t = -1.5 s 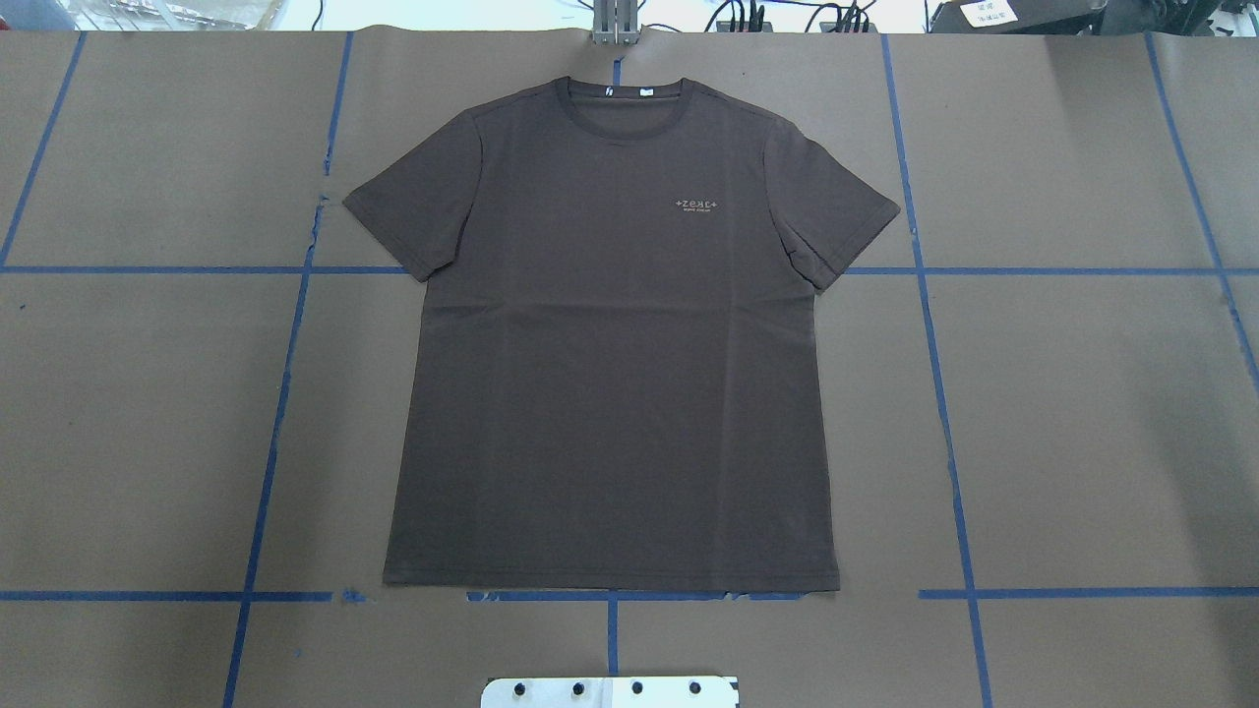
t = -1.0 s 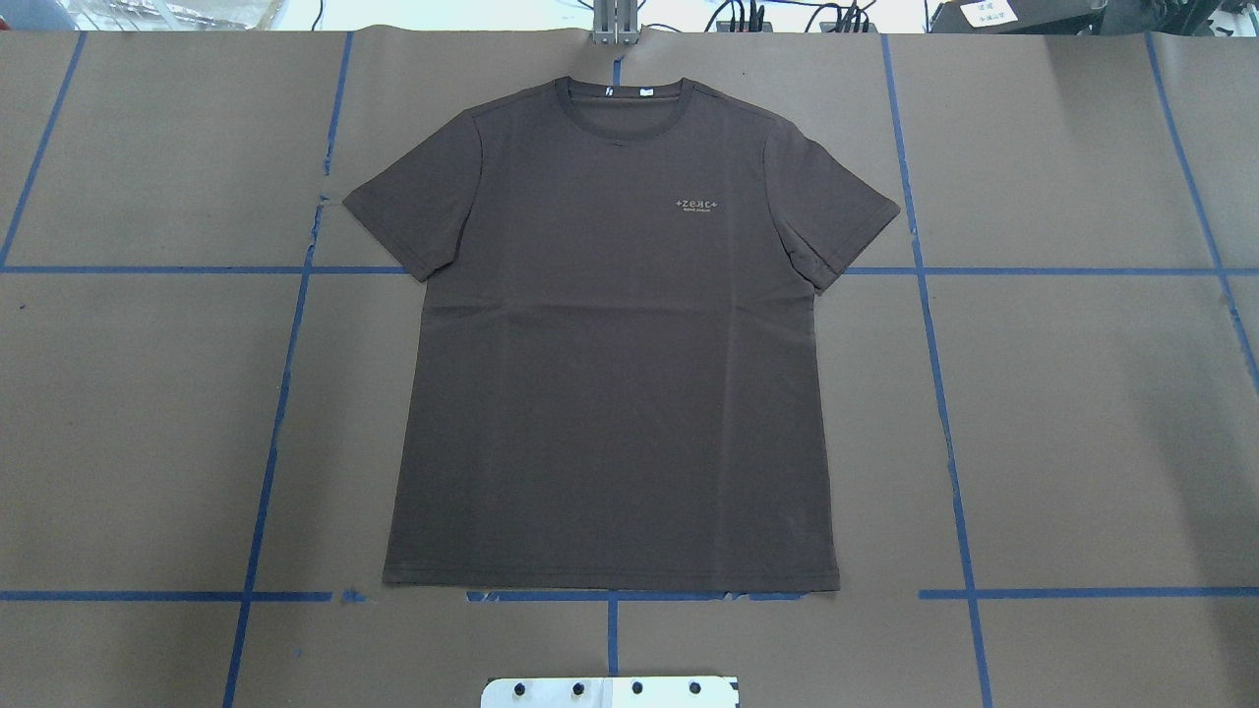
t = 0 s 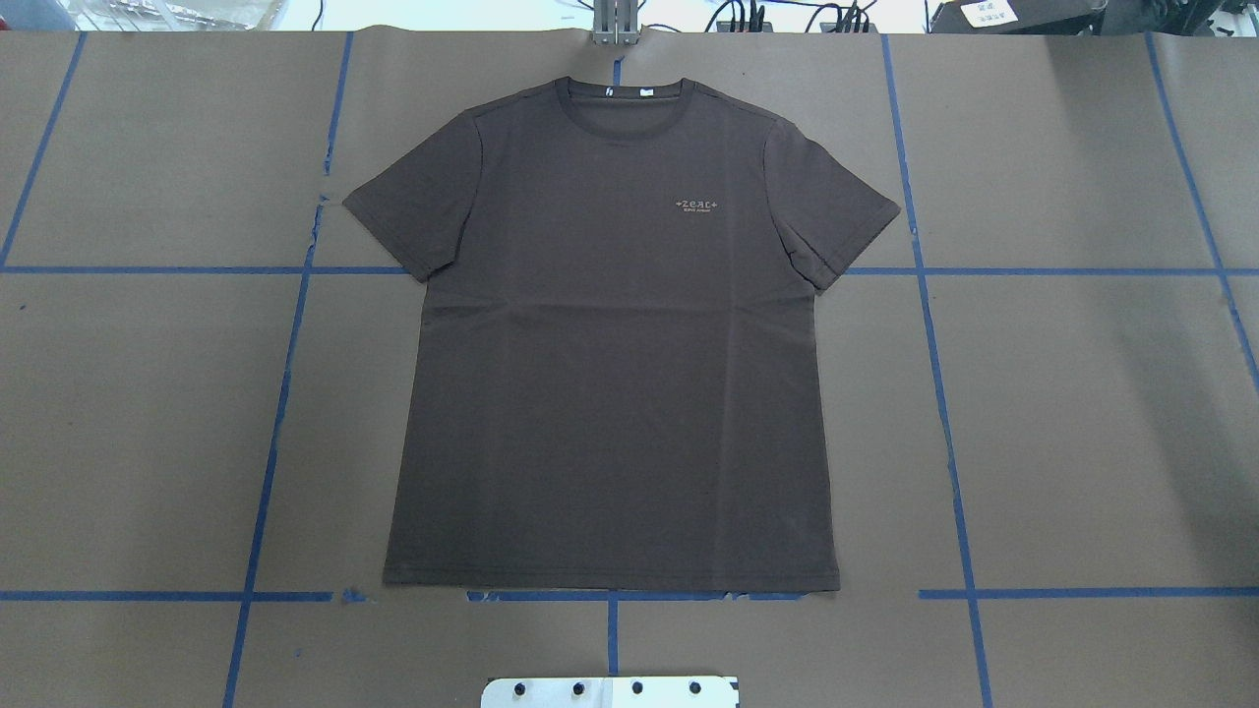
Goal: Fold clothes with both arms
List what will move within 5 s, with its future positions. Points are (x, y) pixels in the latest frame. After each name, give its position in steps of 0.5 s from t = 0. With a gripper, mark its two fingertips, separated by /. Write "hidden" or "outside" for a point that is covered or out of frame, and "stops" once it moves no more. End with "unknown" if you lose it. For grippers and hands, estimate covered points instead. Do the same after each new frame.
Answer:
robot's right gripper: outside (1174, 139)/(1242, 129) (959, 132)/(1019, 133) (876, 181)/(918, 184) (865, 200)/(903, 202) (864, 206)/(901, 208) (870, 207)/(895, 208) (865, 196)/(867, 196) (813, 162)/(814, 162) (750, 168)/(751, 168) (736, 176)/(741, 177)

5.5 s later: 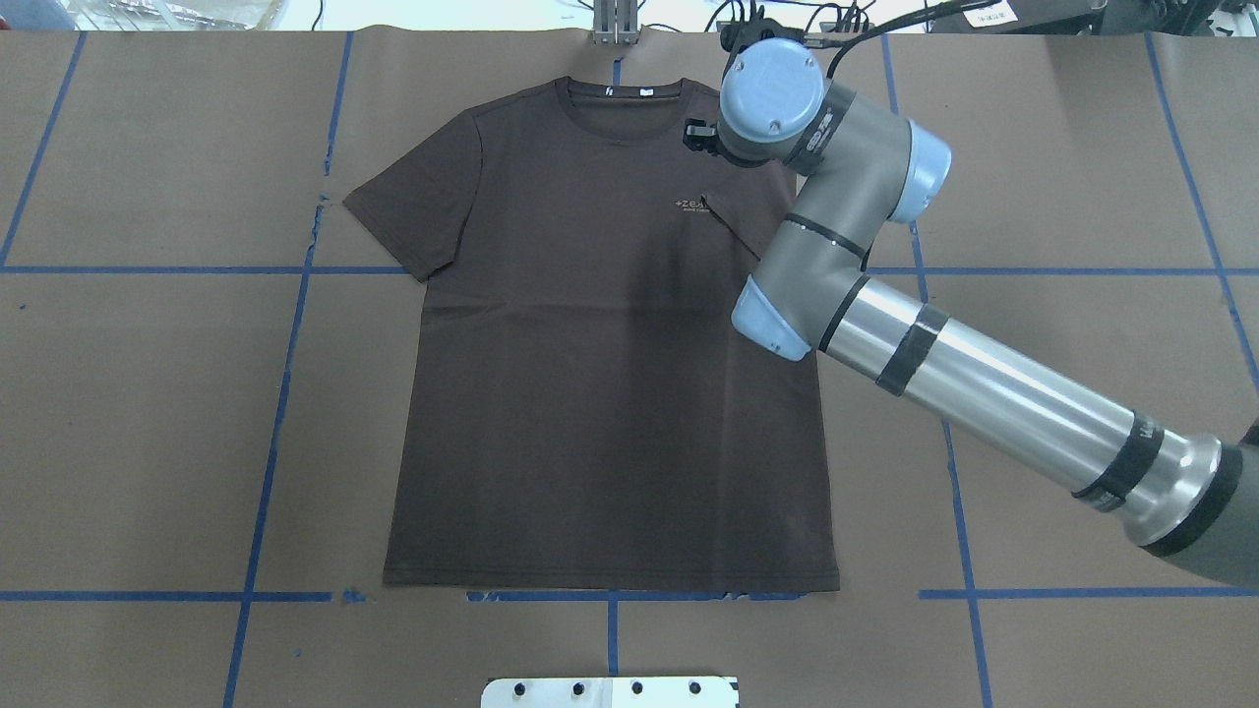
robot's left gripper: outside outside/(57, 119) (139, 88)/(205, 112) (246, 124)/(301, 123) (307, 164)/(344, 162) (327, 184)/(360, 183) (338, 195)/(370, 194) (340, 196)/(369, 196) (353, 193)/(365, 193) (364, 194)/(364, 194) (350, 194)/(374, 195)
robot's right gripper: (721, 141)/(769, 146) (843, 71)/(917, 65) (1054, 64)/(1123, 49) (1153, 93)/(1219, 74) stops

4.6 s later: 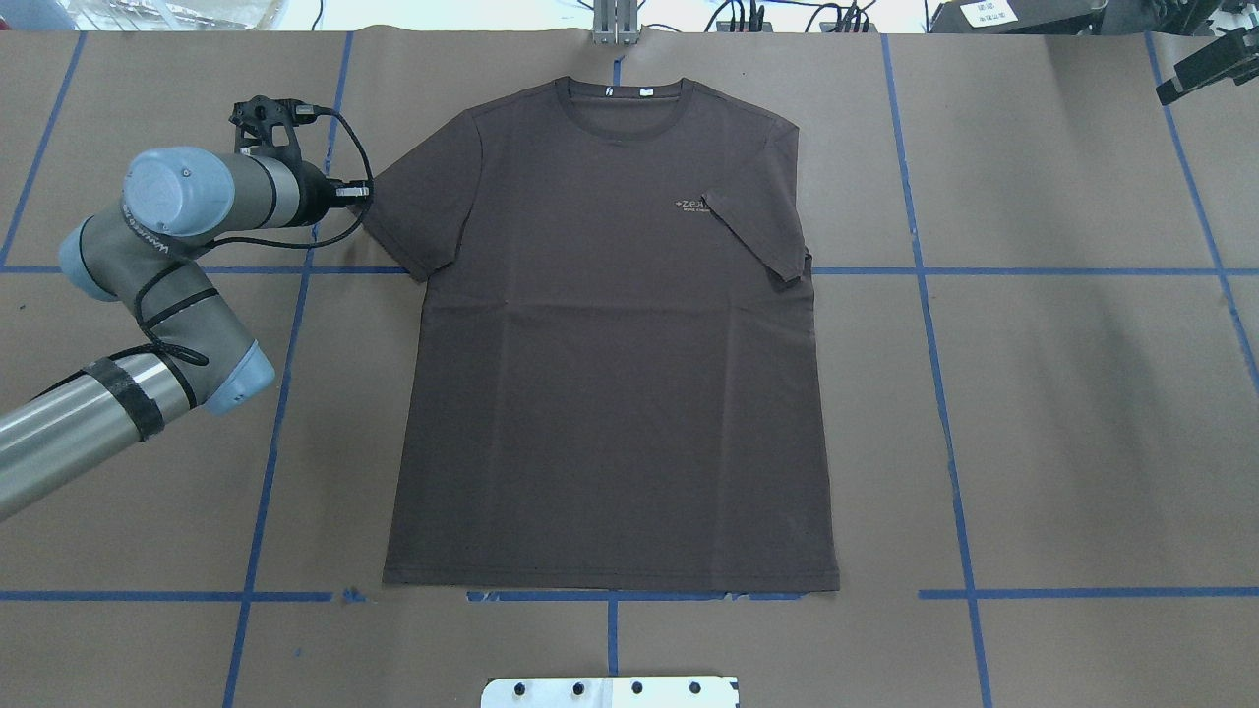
robot's left gripper: (364, 194)/(365, 194) (348, 194)/(375, 195) (344, 196)/(372, 197) (347, 196)/(372, 197) (363, 194)/(369, 194) (407, 169)/(408, 169) (477, 171)/(479, 171) (472, 175)/(510, 175) (455, 194)/(525, 200) (429, 265)/(499, 275) (403, 412)/(474, 416)
robot's right gripper: (1162, 96)/(1229, 77) (1162, 95)/(1229, 76) (1163, 98)/(1231, 79) (1164, 99)/(1231, 81) (1165, 100)/(1232, 82) (1165, 101)/(1232, 82) (1164, 100)/(1231, 82) (1142, 97)/(1210, 84) (1040, 144)/(1114, 148) (941, 282)/(1019, 298) (886, 432)/(965, 455)

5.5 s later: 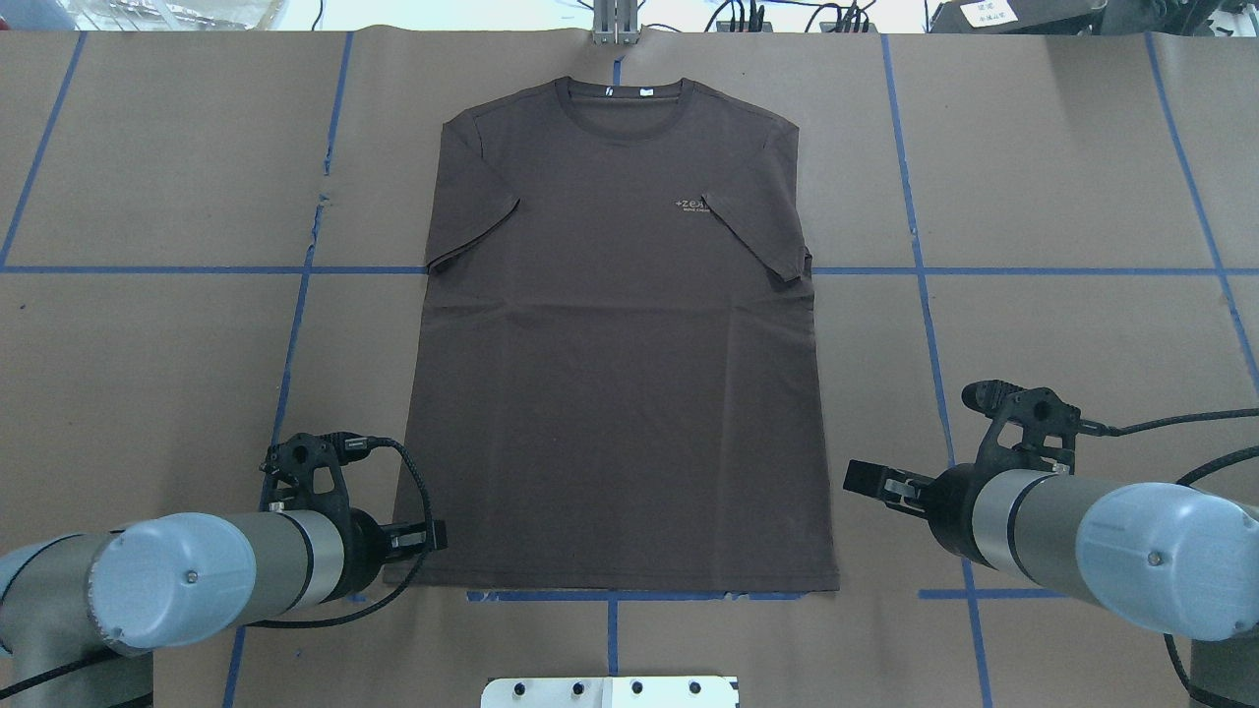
robot's left gripper: (395, 535)/(443, 528) (387, 564)/(430, 556) (382, 566)/(425, 559) (381, 567)/(422, 560) (381, 567)/(420, 561) (385, 567)/(418, 561) (390, 566)/(418, 562) (407, 564)/(408, 564) (416, 560)/(418, 560) (422, 558)/(424, 557) (426, 557)/(427, 557)
robot's right gripper: (855, 478)/(934, 503) (853, 481)/(932, 507) (852, 481)/(931, 507) (852, 481)/(932, 507) (853, 482)/(932, 507) (852, 481)/(932, 506) (852, 481)/(932, 506) (851, 483)/(928, 509) (832, 506)/(883, 531) (800, 540)/(851, 566) (801, 560)/(857, 585)

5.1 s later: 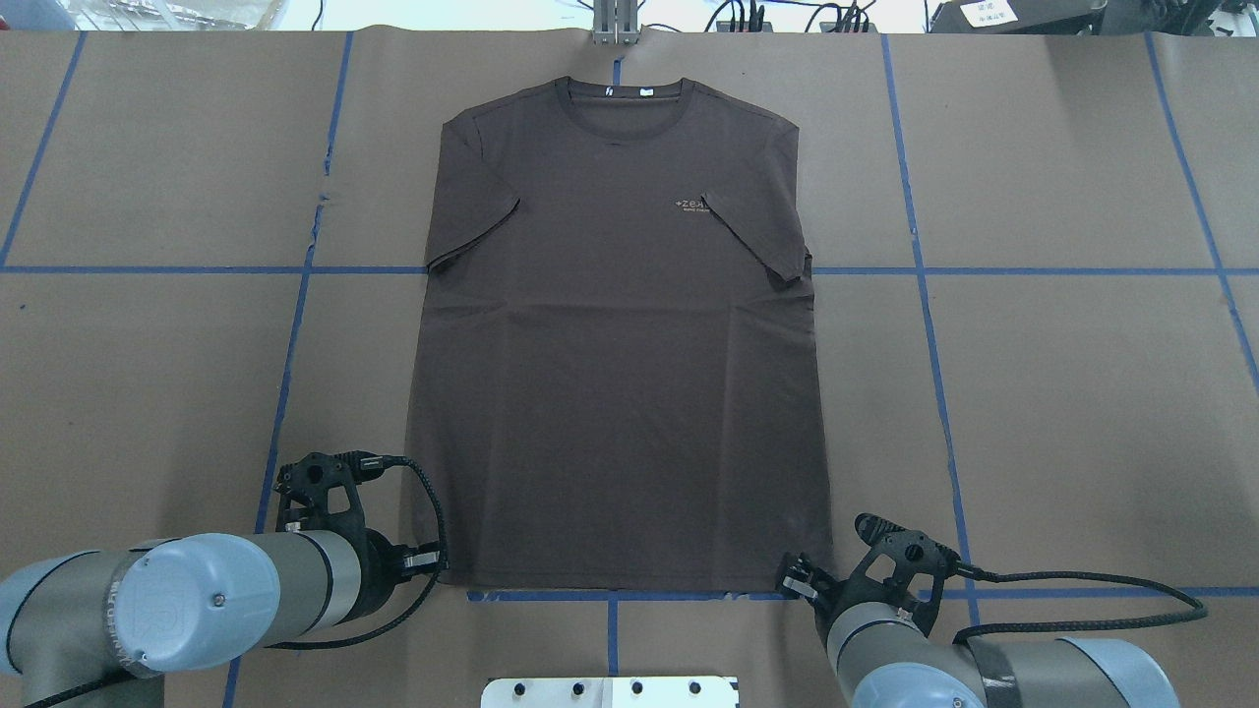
dark brown T-shirt: (614, 344) (614, 344) (614, 344) (614, 344) (619, 365) (620, 360) (621, 351) (612, 328) (609, 318) stops
robot's left gripper: (427, 557)/(428, 556) (428, 556)/(429, 556) (428, 555)/(429, 555) (428, 555)/(429, 554) (418, 569)/(419, 569) (373, 596)/(374, 596) (377, 410)/(378, 410) (390, 260)/(391, 260) (408, 219)/(410, 219) (422, 216)/(423, 216) (418, 215)/(419, 215)
robot's right gripper: (802, 562)/(857, 586) (805, 562)/(858, 586) (814, 564)/(849, 580) (828, 569)/(830, 570) (842, 559)/(844, 560) (913, 568)/(916, 570) (898, 440)/(901, 442) (824, 281)/(827, 283) (794, 211)/(796, 212) stops

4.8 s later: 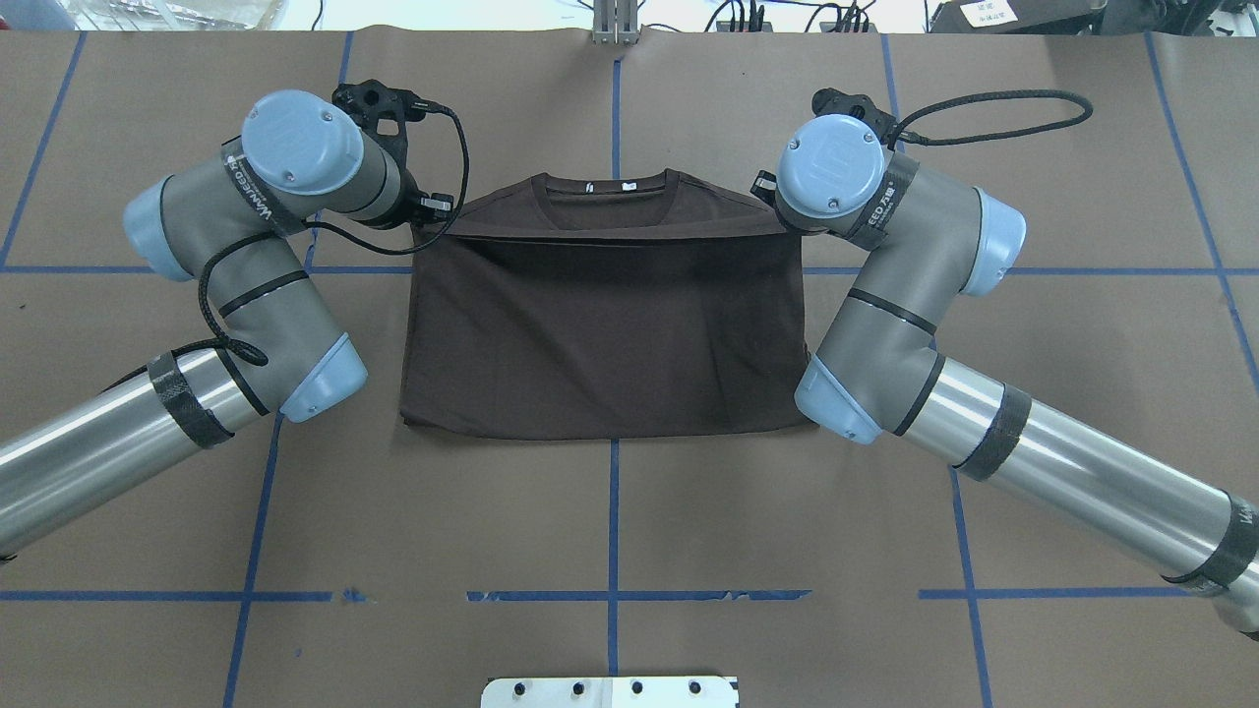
dark brown T-shirt: (608, 313) (608, 311) (608, 311) (608, 311) (608, 311) (591, 306) (561, 298) (530, 286) (484, 234) (470, 228) (470, 228)
robot's left gripper: (420, 216)/(421, 216) (403, 210)/(422, 214) (322, 249)/(391, 266) (353, 372)/(400, 371) (394, 418)/(429, 414) (419, 427)/(424, 426) (393, 395)/(393, 395) (313, 256)/(314, 256) (315, 122)/(315, 122) (279, 104)/(317, 115) (265, 112)/(331, 130)
robot's right gripper: (799, 215)/(801, 216) (791, 211)/(809, 218) (779, 193)/(848, 210) (781, 191)/(852, 208) (781, 190)/(853, 207) (782, 190)/(854, 207) (783, 191)/(855, 207) (782, 190)/(853, 207) (774, 186)/(846, 204) (723, 199)/(792, 224) (639, 197)/(698, 221)

